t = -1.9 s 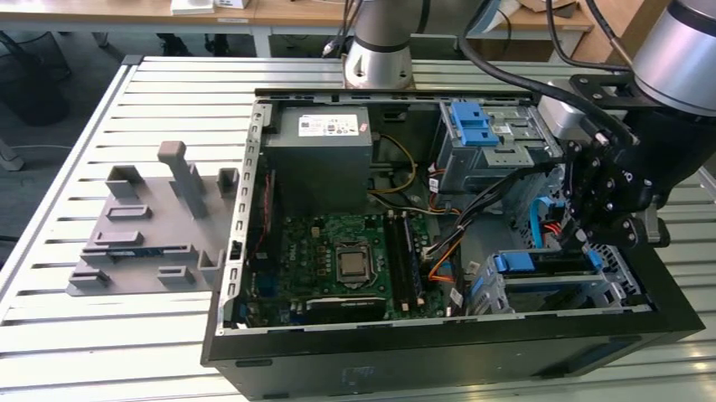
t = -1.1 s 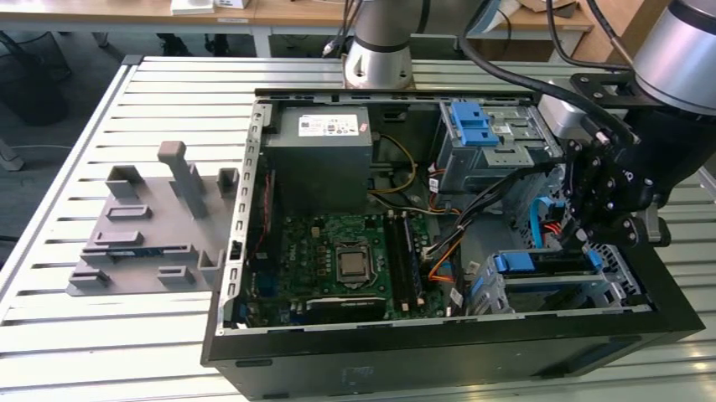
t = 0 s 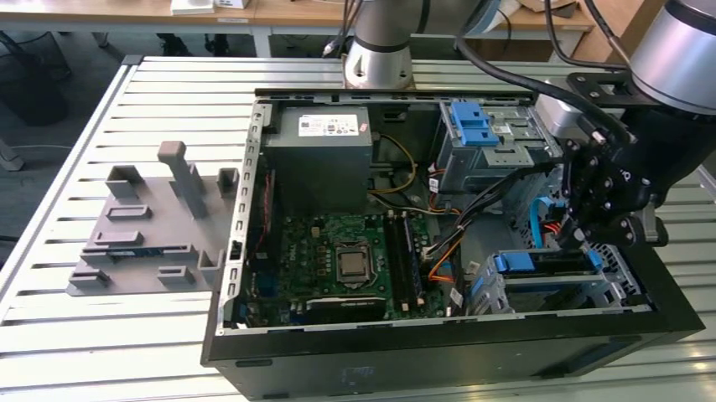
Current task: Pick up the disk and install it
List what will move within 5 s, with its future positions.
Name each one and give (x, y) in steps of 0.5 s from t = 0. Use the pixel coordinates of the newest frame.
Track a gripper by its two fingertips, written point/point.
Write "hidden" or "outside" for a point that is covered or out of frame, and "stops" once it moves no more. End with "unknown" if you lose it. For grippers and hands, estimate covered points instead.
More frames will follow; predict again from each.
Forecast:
gripper: (568, 243)/(568, 244) (562, 244)/(563, 244) (563, 244)/(563, 244) (569, 237)/(569, 238) (571, 234)/(571, 235) (568, 235)/(568, 235) (563, 235)/(563, 235) (563, 230)/(563, 231) (565, 225)/(565, 225) (564, 219)/(565, 220) (560, 213)/(560, 214)

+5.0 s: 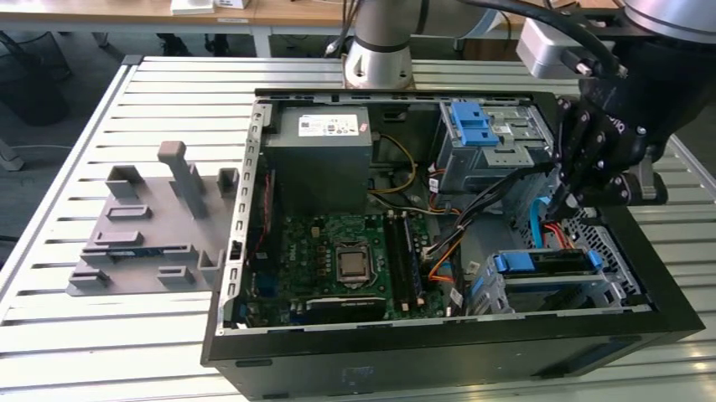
gripper: (560, 213)/(560, 214) (556, 208)/(556, 209) (553, 202)/(553, 203) (555, 197)/(555, 198) (555, 198)/(555, 199) (552, 198)/(555, 203) (549, 197)/(555, 208) (547, 196)/(555, 212) (546, 197)/(554, 214) (544, 200)/(553, 216) (545, 205)/(549, 214)

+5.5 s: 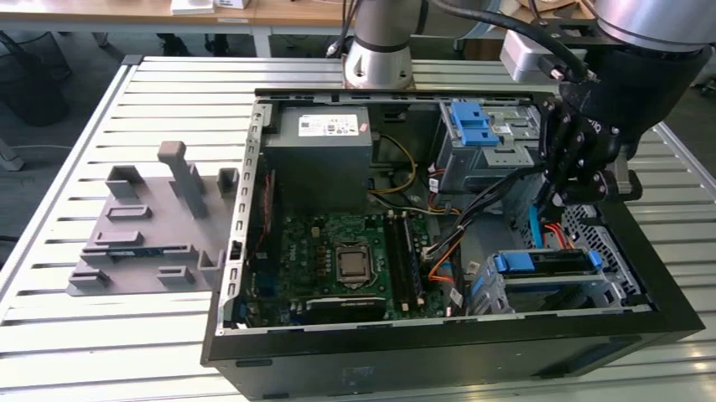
gripper: (545, 208)/(547, 213) (543, 205)/(545, 209) (542, 209)/(544, 214) (542, 218)/(544, 223) (541, 220)/(543, 225) (540, 221)/(542, 226) (541, 227)/(543, 232) (543, 235)/(544, 240) (543, 235)/(545, 240) (544, 236)/(546, 241) (544, 240)/(546, 245)

